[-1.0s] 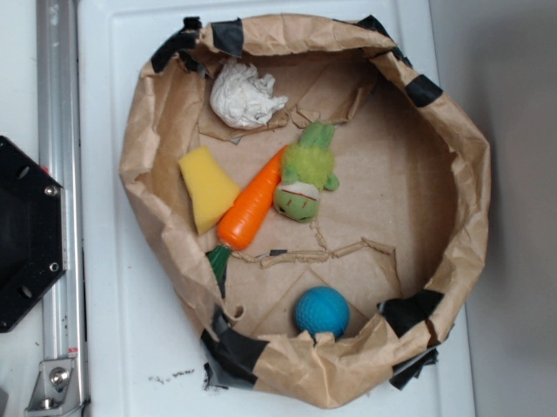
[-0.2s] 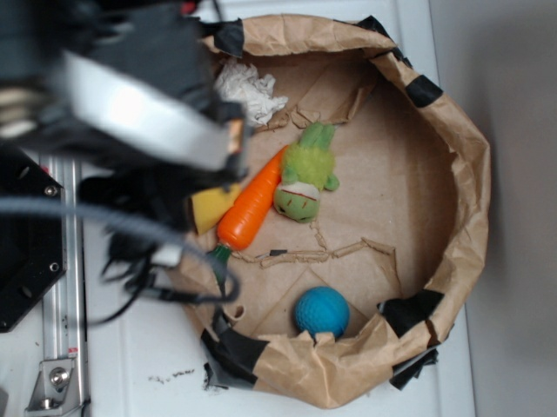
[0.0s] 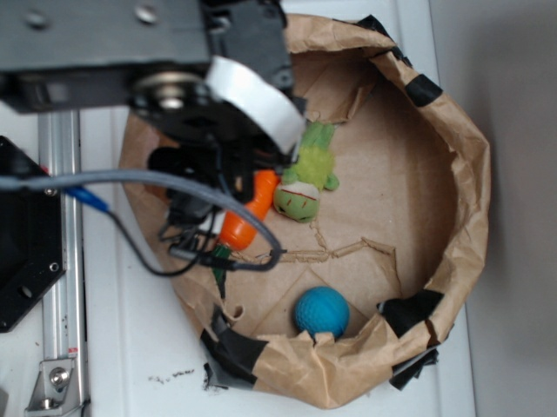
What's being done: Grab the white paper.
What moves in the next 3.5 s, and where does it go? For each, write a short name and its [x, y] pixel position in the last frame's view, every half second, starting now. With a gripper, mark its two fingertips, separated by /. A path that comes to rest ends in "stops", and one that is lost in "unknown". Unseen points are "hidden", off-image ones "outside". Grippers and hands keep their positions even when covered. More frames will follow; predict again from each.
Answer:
crumpled white paper: hidden hidden hidden [246, 95] [252, 103] [263, 119] [295, 165] [330, 193]
black robot gripper: [191, 122]/[270, 143] [213, 106]/[285, 129] [214, 99]/[283, 121] [217, 83]/[276, 103] [226, 89]/[277, 105] [241, 106]/[285, 120] [272, 150]/[318, 163] [306, 177]/[354, 190]

